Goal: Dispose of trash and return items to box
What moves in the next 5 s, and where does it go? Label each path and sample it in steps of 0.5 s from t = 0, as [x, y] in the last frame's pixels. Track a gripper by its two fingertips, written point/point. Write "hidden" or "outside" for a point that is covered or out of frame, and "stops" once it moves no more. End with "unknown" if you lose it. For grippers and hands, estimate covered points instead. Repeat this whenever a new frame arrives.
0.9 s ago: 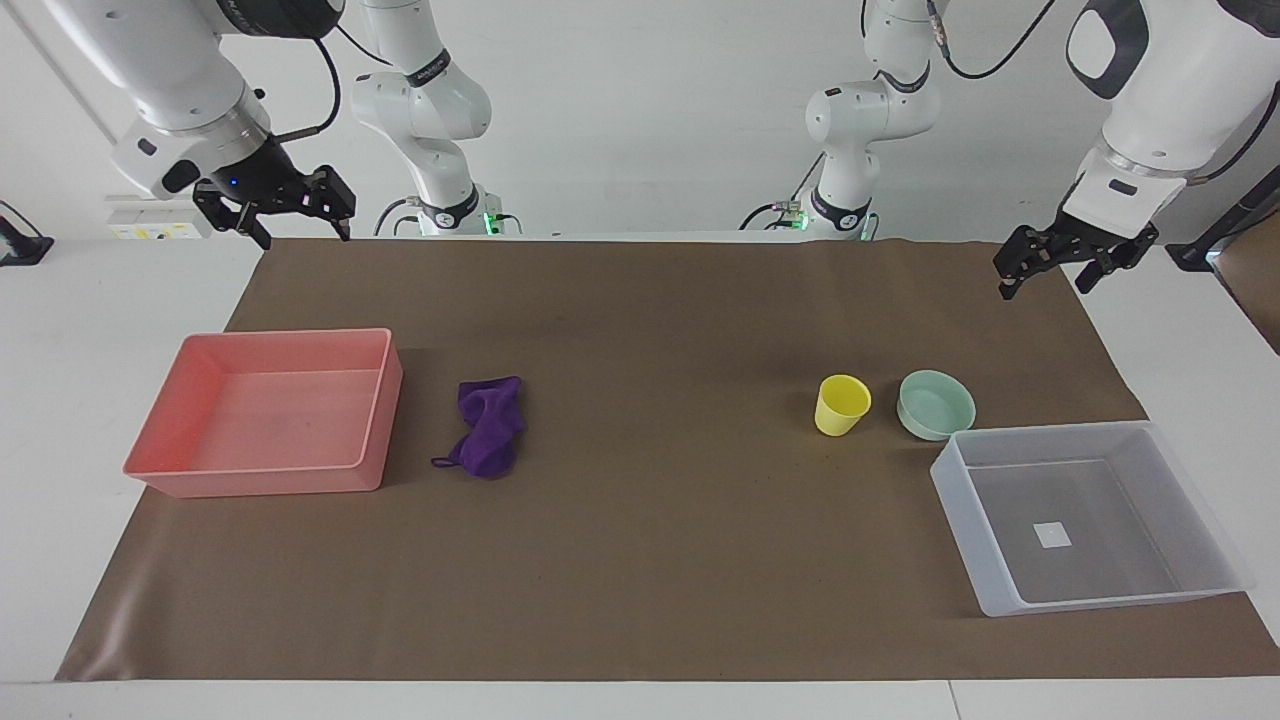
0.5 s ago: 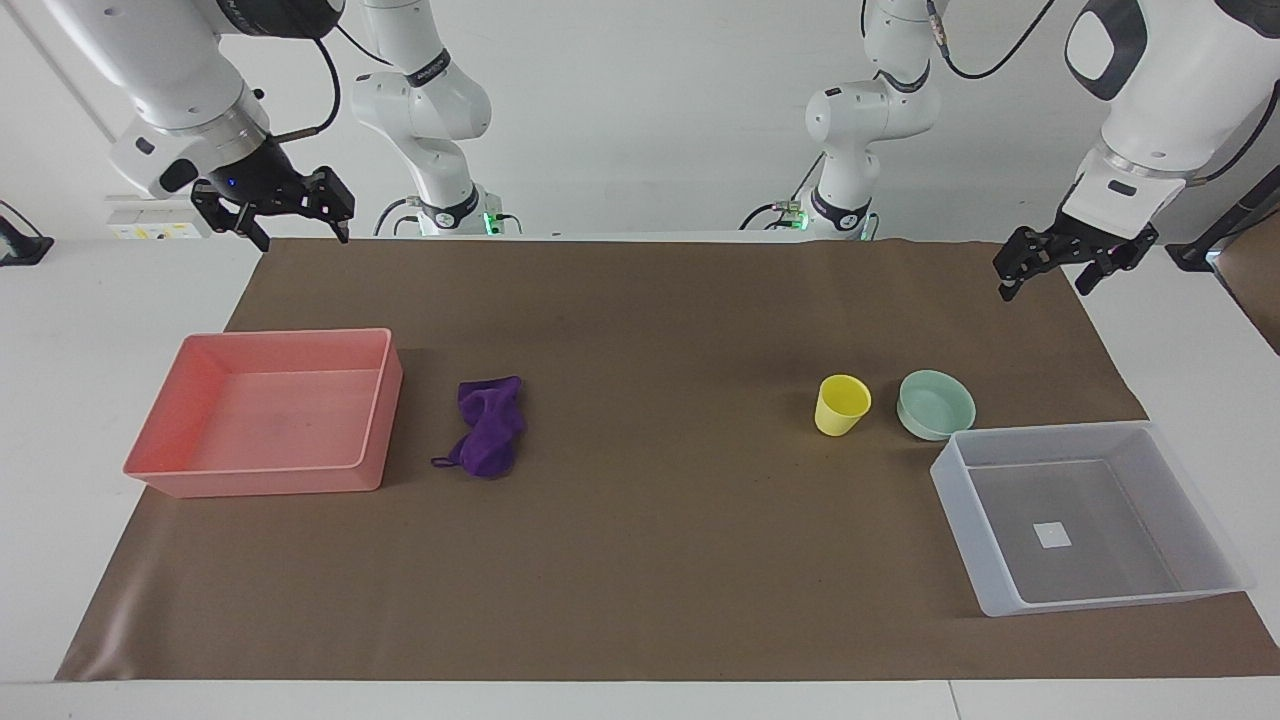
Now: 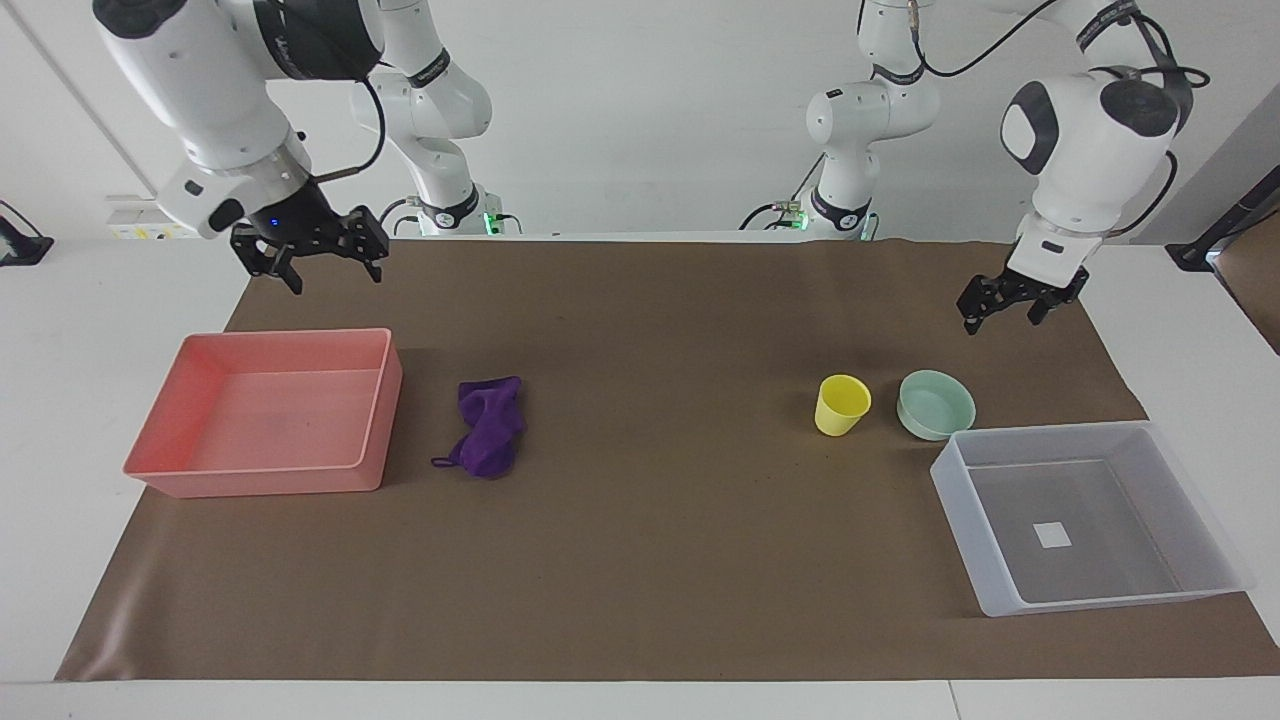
purple cloth: [486, 426] [486, 426] [486, 428] [483, 426] [437, 384] [298, 362] [256, 372] [285, 393] [294, 405] stops
mint green bowl: [936, 404] [936, 404] [936, 404] [927, 396] [990, 354] [1049, 455] [1034, 508] [1036, 523] stops
robot's left gripper: [976, 329]/[1036, 320] [943, 381]/[994, 372] [935, 406]/[971, 398] [950, 402]/[954, 401] [1012, 336]/[1014, 335] [1074, 447]/[1076, 447] [1057, 498]/[1059, 497] [1056, 524]/[1067, 519] [1064, 498]/[1111, 479] [912, 431]/[965, 415] [852, 403]/[901, 387]
robot's right gripper: [299, 286]/[372, 276] [414, 401]/[477, 390] [464, 439]/[512, 429] [486, 439]/[492, 438] [441, 388]/[447, 387] [290, 362]/[296, 361] [249, 372]/[255, 372] [269, 395]/[289, 393] [251, 389]/[313, 383] [287, 356]/[353, 352] [279, 276]/[350, 271]

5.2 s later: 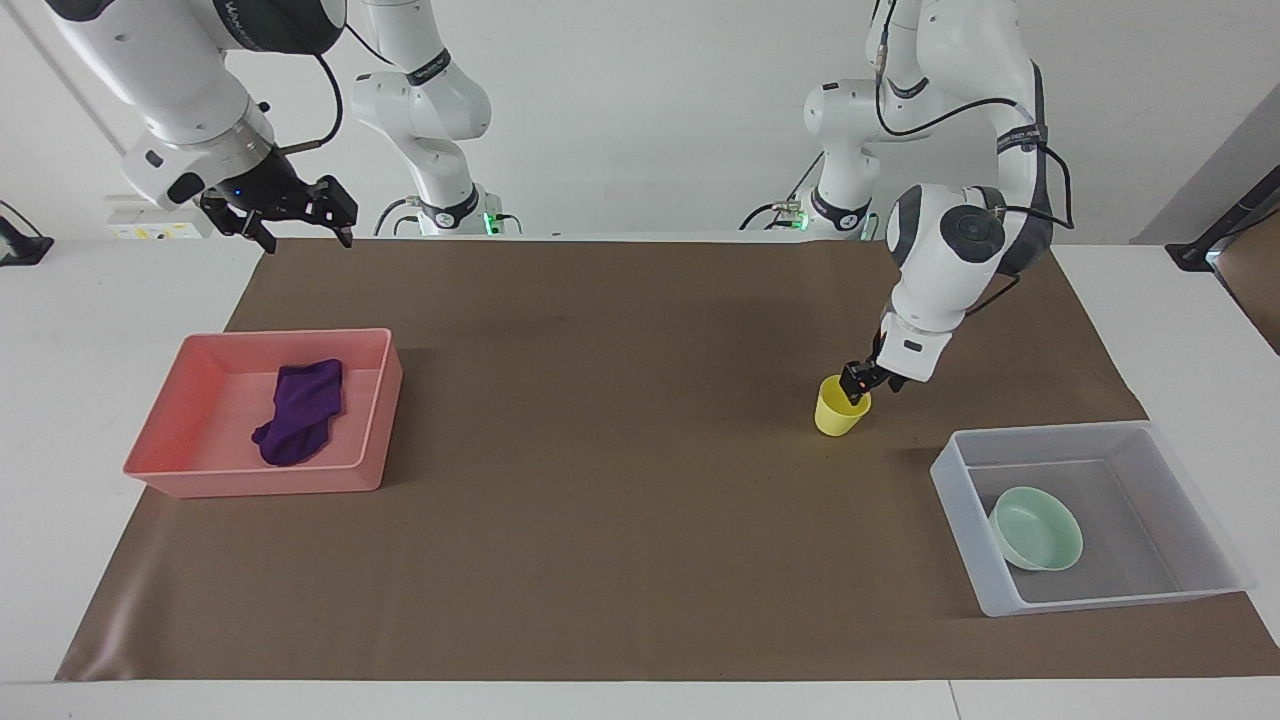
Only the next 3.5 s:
yellow cup: [842, 404] [850, 408] [932, 414] [1072, 507] [1051, 520] stops
robot's left gripper: [853, 402]/[894, 389] [870, 401]/[872, 400] [953, 397]/[955, 396] [1105, 489]/[1106, 487] [1075, 503]/[1076, 501] [1078, 512]/[1096, 490] [1058, 348]/[1105, 321] [1015, 232]/[1080, 219]

